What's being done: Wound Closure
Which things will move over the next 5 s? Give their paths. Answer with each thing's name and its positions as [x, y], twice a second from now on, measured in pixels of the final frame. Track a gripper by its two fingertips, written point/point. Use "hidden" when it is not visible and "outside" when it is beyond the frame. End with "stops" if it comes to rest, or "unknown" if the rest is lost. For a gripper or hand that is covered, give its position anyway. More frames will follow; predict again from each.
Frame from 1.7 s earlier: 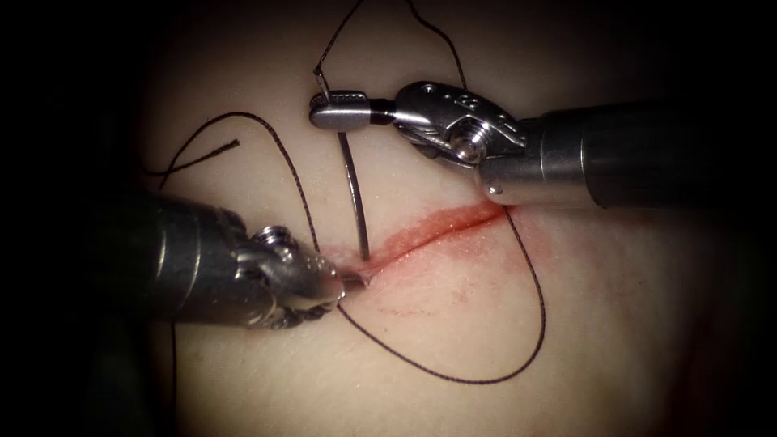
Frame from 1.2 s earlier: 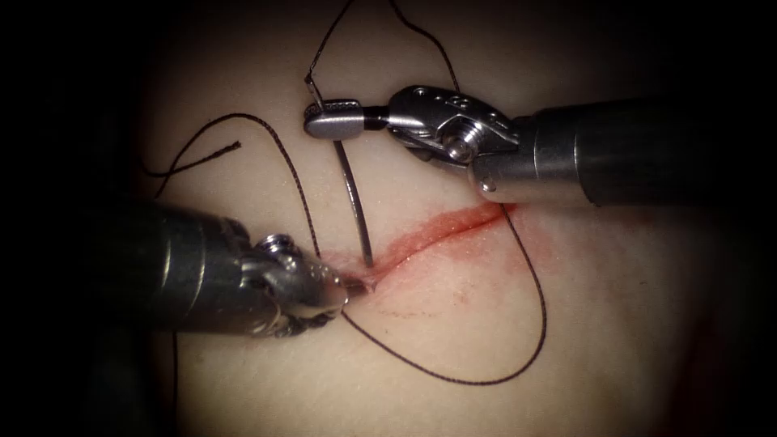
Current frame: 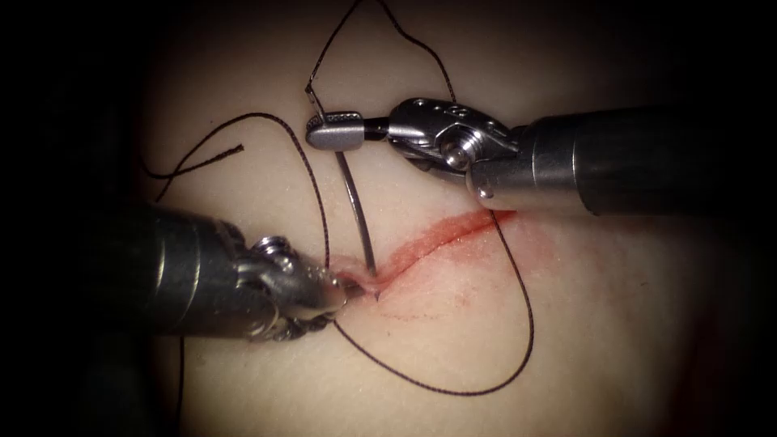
curved metal needle: [348, 189] [350, 190] [351, 192] [352, 193] [353, 195] [353, 197] [352, 198] [354, 190] [360, 169] [360, 167] [359, 174]
right gripper: [306, 137]/[308, 124] [307, 138]/[309, 124] [308, 138]/[311, 125] [310, 140]/[313, 128] [312, 143]/[315, 132] [311, 144]/[315, 134] [306, 144]/[310, 131] [306, 133]/[310, 120] [312, 108]/[317, 94] [313, 105]/[317, 90] [313, 111]/[318, 96]

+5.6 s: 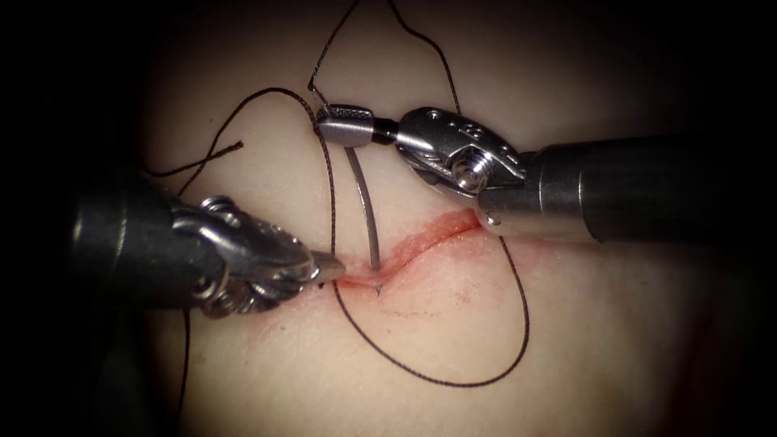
curved metal needle: [359, 188] [356, 192] [356, 197] [358, 206] [360, 211] [361, 215] [362, 222] [361, 249] [357, 277] [358, 258] [362, 245]
black suture thread: [348, 208] [347, 214] [352, 225] [353, 231] [355, 236] [357, 240] [357, 247] [352, 256] [343, 256] [338, 244] [338, 238]
left gripper: [344, 265]/[341, 273] [348, 229]/[346, 238] [357, 239]/[353, 247] [359, 248]/[356, 256] [361, 252]/[358, 259] [362, 255]/[358, 263] [364, 259]/[360, 266] [357, 259]/[353, 266] [335, 243]/[341, 258] [294, 196]/[326, 236] [282, 194]/[318, 246]
right gripper: [316, 127]/[321, 113] [311, 130]/[316, 115] [313, 134]/[317, 121] [317, 146]/[322, 135] [322, 153]/[326, 142] [323, 158]/[328, 148] [327, 167]/[331, 157] [324, 195]/[329, 186] [314, 222]/[319, 213] [316, 202]/[321, 193] [323, 188]/[327, 179]

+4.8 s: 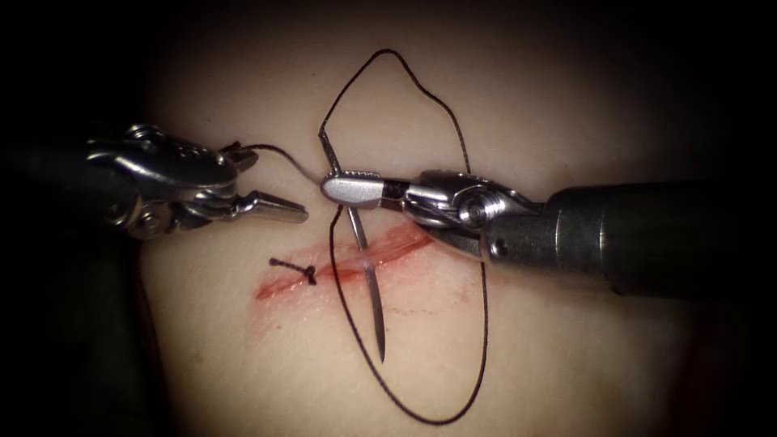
curved metal needle: [362, 245] [362, 245] [362, 245] [363, 245] [365, 245] [347, 260] [350, 220] [352, 188] hidden hidden hidden
black suture thread: [336, 238] [340, 238] [340, 238] [340, 238] [333, 243] [328, 267] [341, 289] [350, 307] [340, 308] [330, 308] [261, 269]
left gripper: [256, 157]/[306, 216] [321, 250]/[335, 291] [357, 263]/[350, 307] [393, 276]/[365, 322] [406, 308]/[384, 335] [404, 336]/[388, 358] [381, 233]/[381, 239] [363, 151]/[375, 143] outside outside outside
right gripper: [323, 188]/[327, 180] [323, 187]/[327, 178] [324, 188]/[328, 179] [325, 188]/[329, 180] [327, 188]/[330, 180] [317, 197]/[324, 157] [325, 180]/[332, 155] [331, 168]/[338, 153] outside outside outside

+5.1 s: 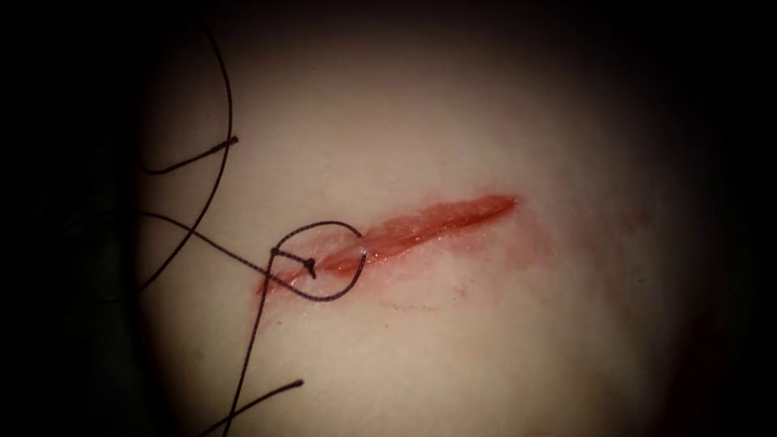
curved metal needle: hidden [152, 70] [153, 70] [154, 70] [154, 70] [151, 69] [149, 68] [149, 68] [157, 104] [177, 193] [173, 184]
black suture thread: [244, 259] [258, 260] [260, 260] [259, 261] [267, 263] [343, 263] [402, 230] [413, 205] [419, 219] [439, 266] [442, 271]
left gripper: outside outside outside outside outside outside outside outside outside [181, 214]/[220, 199] [172, 172]/[212, 161]
right gripper: outside [455, 228]/[467, 209] [389, 263]/[406, 243] [338, 283]/[352, 267] [358, 272]/[363, 265] [562, 228]/[566, 221] outside outside outside [715, 169]/[720, 163] [539, 226]/[545, 218]

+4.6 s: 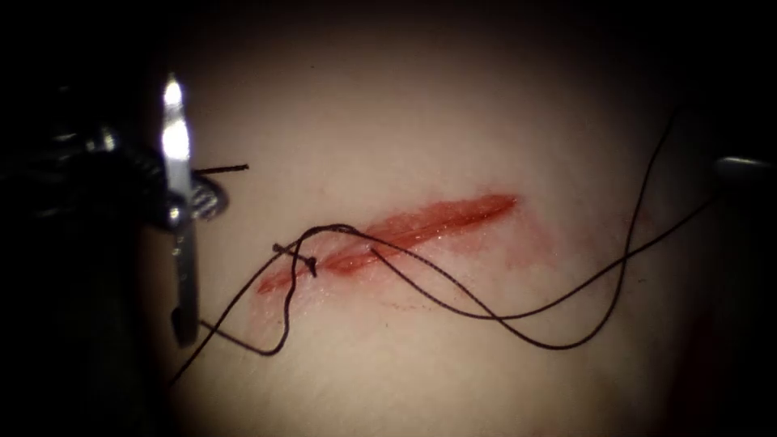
curved metal needle: [181, 211] [171, 177] [174, 128] [177, 126] [178, 127] [178, 127] [176, 125] [175, 125] [174, 132] [171, 207] [268, 376]
black suture thread: [443, 276] [442, 269] [431, 251] [431, 250] [431, 248] [431, 248] [438, 240] [460, 224] [487, 221] [483, 264] [492, 338]
left gripper: [181, 214]/[220, 199] [170, 161]/[210, 152] [168, 99]/[206, 87] [172, 97]/[209, 85] [173, 97]/[210, 85] [174, 98]/[211, 86] [171, 95]/[209, 84] [169, 95]/[206, 83] [169, 106]/[207, 93] [168, 208]/[210, 195] [264, 393]/[292, 384]
right gripper: [715, 169]/[720, 163] [495, 240]/[501, 232] [414, 300]/[431, 277] [389, 308]/[410, 282] [391, 298]/[413, 272] [397, 288]/[403, 278] [466, 277]/[474, 267] [603, 218]/[608, 209] [694, 177]/[700, 163] [677, 209]/[686, 169] [600, 219]/[614, 171]

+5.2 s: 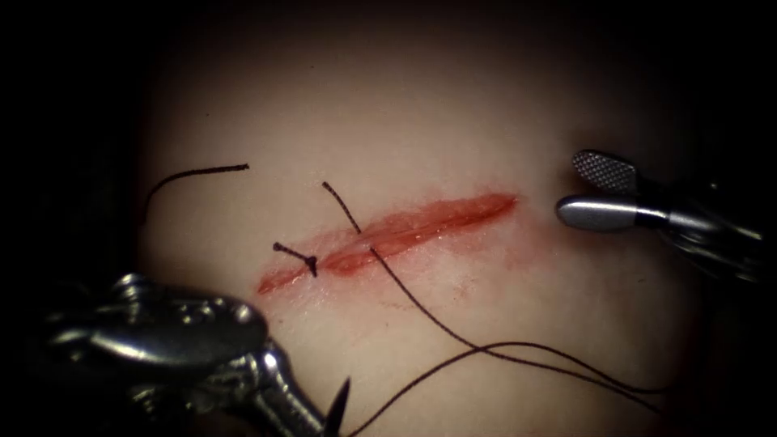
curved metal needle: [331, 424] [359, 431] [365, 432] [366, 432] [364, 432] [365, 432] [365, 432] [366, 432] [293, 324] [310, 289] [350, 297]
black suture thread: [504, 344] [516, 347] [519, 347] [520, 347] [520, 347] [518, 346] [514, 339] [509, 323] [496, 304] [493, 293] [507, 286]
left gripper: [328, 435]/[342, 433] [353, 435]/[371, 435] [359, 435]/[378, 435] [359, 435]/[378, 435] [358, 435]/[377, 435] [358, 435]/[376, 435] [358, 435]/[376, 435] [359, 435]/[377, 435] [331, 409]/[350, 387] [339, 397]/[360, 376] [356, 404]/[380, 389]
right gripper: [557, 210]/[574, 161] [385, 231]/[408, 183] [348, 223]/[372, 179] [339, 215]/[346, 200] [334, 214]/[355, 179] [330, 214]/[340, 194] [327, 182]/[329, 173] [321, 134]/[323, 127] [340, 120]/[365, 92] [358, 214]/[389, 184] [356, 268]/[378, 238]

